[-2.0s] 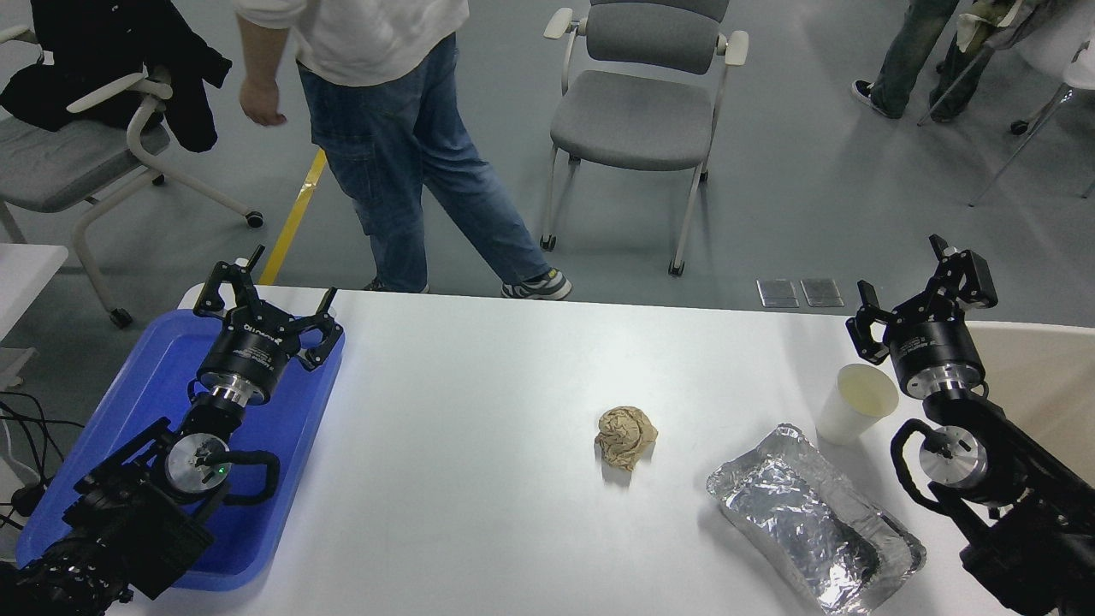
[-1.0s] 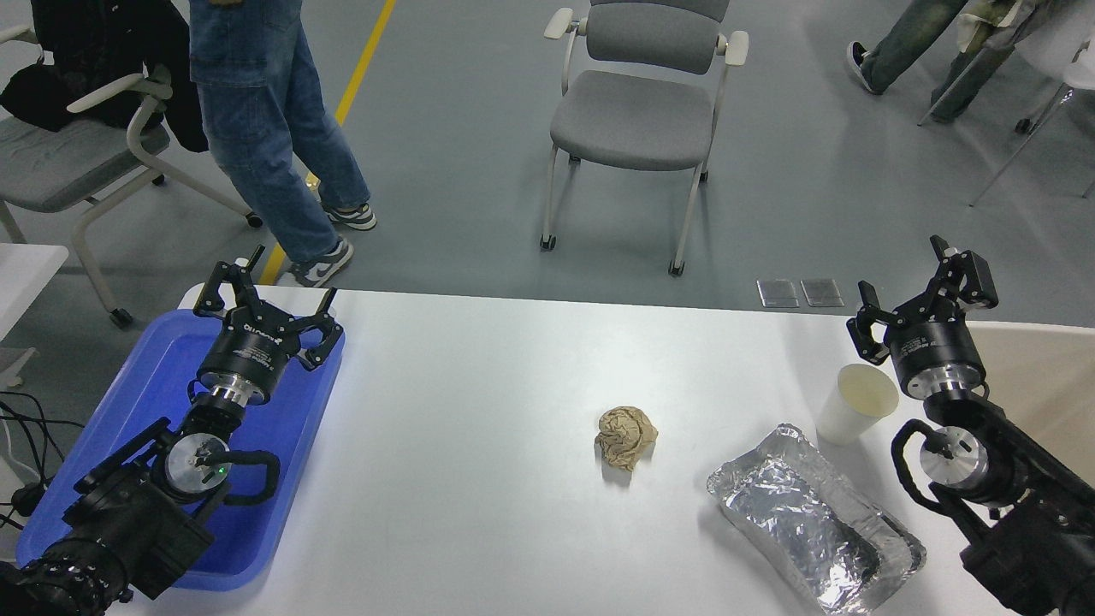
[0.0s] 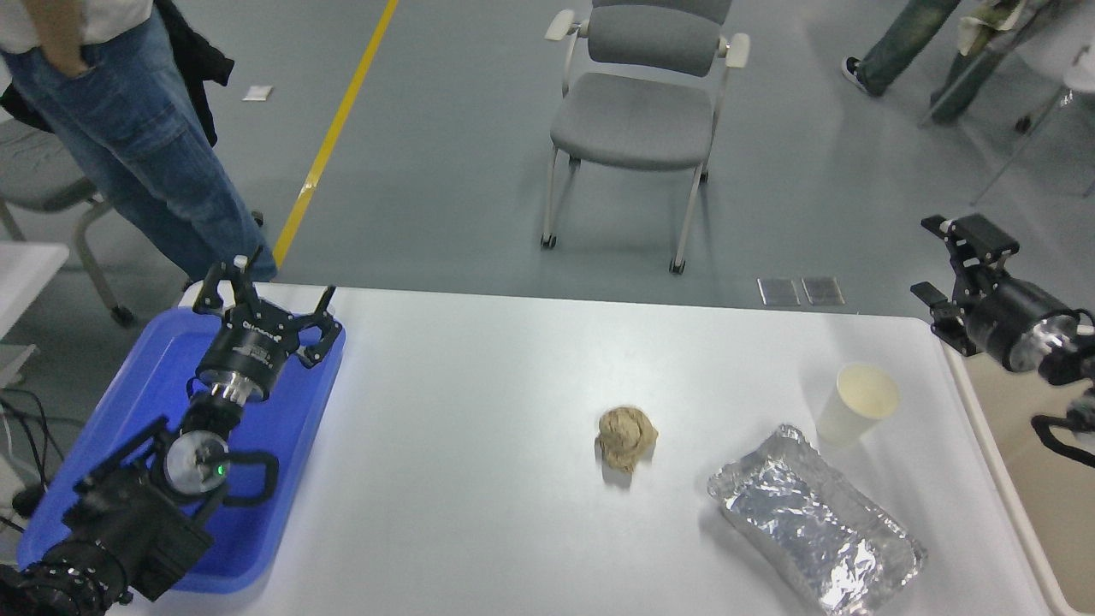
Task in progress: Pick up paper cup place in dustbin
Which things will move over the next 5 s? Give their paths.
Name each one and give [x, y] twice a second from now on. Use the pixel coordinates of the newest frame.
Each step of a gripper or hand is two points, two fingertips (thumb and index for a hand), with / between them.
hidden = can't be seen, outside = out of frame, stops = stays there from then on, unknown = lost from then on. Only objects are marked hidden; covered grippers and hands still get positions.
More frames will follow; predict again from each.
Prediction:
human hand on the left: [86, 65]/[72, 75] [75, 41]/[63, 50] outside [78, 145]/[69, 159] [127, 147]/[120, 161] [159, 179]/[147, 191] [214, 198]/[202, 210] [238, 173]/[228, 185] stops
robot's right gripper: [924, 225]/[910, 286] [915, 230]/[956, 279] [877, 263]/[950, 293] [868, 261]/[963, 260] [866, 258]/[964, 250] [865, 280]/[959, 273] [856, 312]/[936, 303] [855, 349]/[927, 342] [865, 382]/[929, 380] [885, 397]/[909, 398] [888, 409]/[888, 409]

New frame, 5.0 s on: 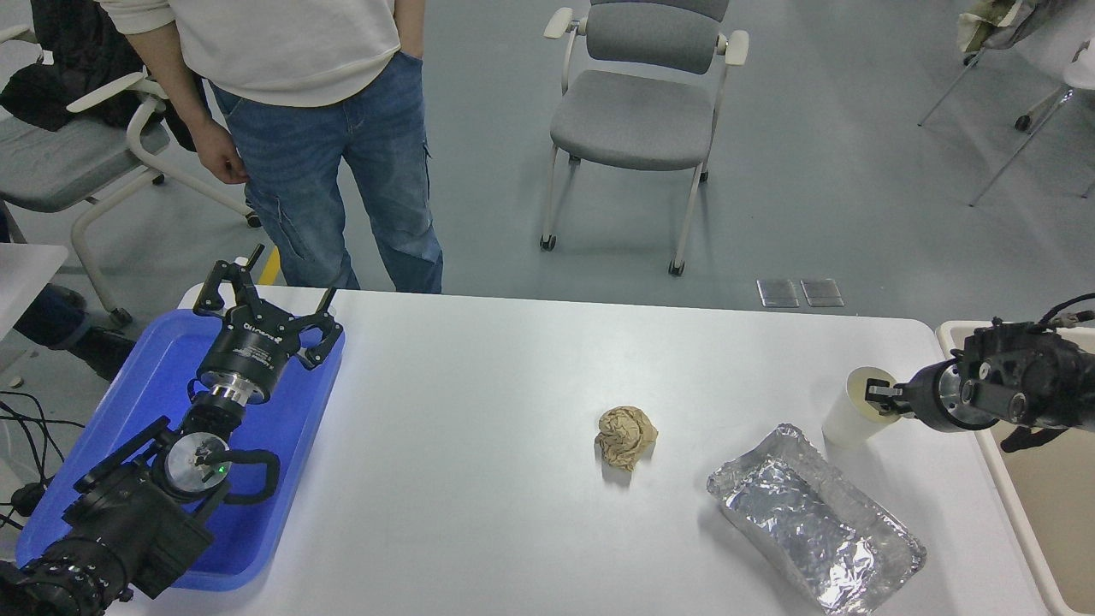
white paper cup: [861, 407] [871, 392] [896, 359] [942, 343] [1005, 346] [1076, 352] hidden hidden hidden hidden hidden
robot's right gripper: [888, 409]/[888, 409] [901, 388]/[901, 388] [933, 359]/[933, 359] [967, 332]/[967, 332] [1036, 337]/[1036, 337] outside outside outside outside outside outside

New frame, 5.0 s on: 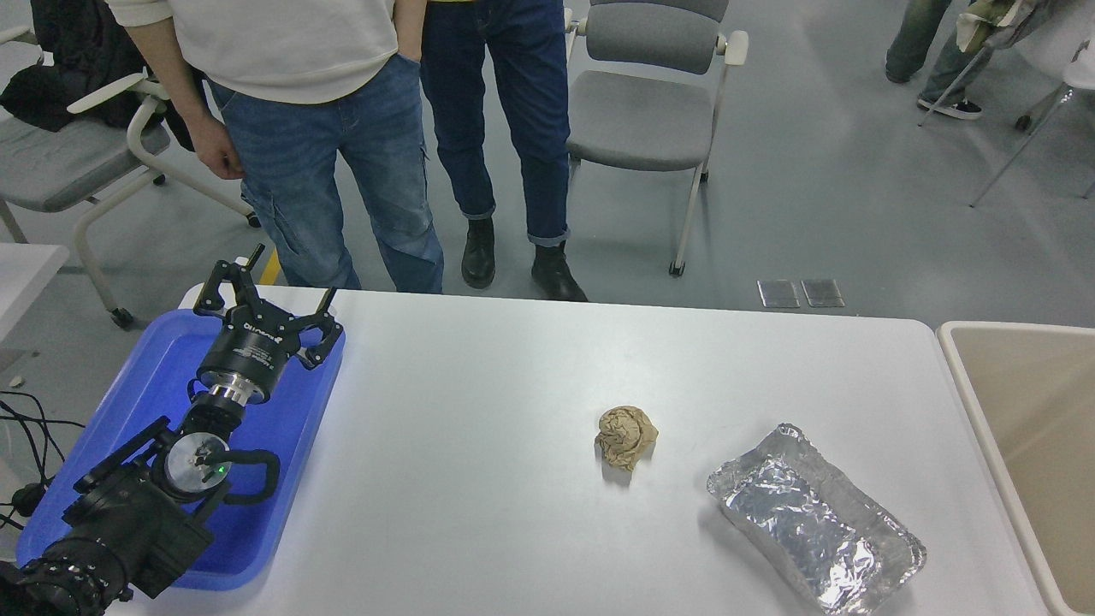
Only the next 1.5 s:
robot's right gripper: outside [1035, 417]/outside [954, 368]/[1046, 397] [874, 294]/[969, 302]

